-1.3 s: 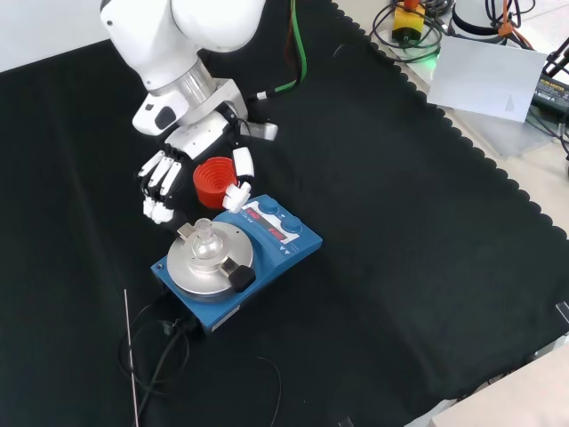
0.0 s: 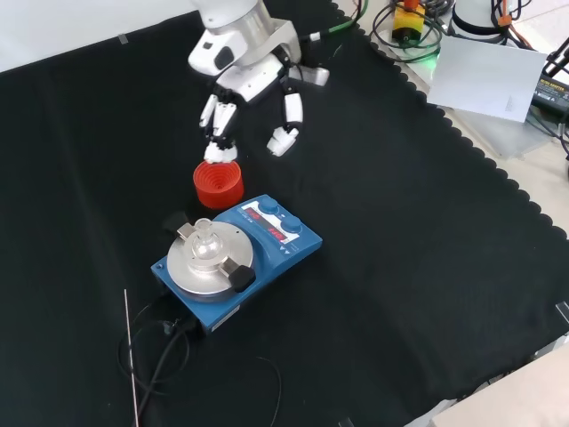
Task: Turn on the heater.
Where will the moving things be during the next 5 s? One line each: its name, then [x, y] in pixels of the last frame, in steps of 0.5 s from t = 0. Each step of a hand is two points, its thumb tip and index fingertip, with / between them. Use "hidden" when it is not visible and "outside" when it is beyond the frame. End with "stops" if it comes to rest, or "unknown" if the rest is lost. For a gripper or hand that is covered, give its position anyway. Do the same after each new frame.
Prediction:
white five-fingered robot hand: [276, 151]/[222, 158] [289, 149]/[237, 160] [302, 146]/[251, 162] [311, 143]/[263, 164] [307, 140]/[268, 167] [311, 143]/[277, 177] [315, 150]/[283, 187] [316, 160]/[285, 197] [315, 168]/[286, 206] [314, 171]/[285, 210] [312, 173]/[284, 211]

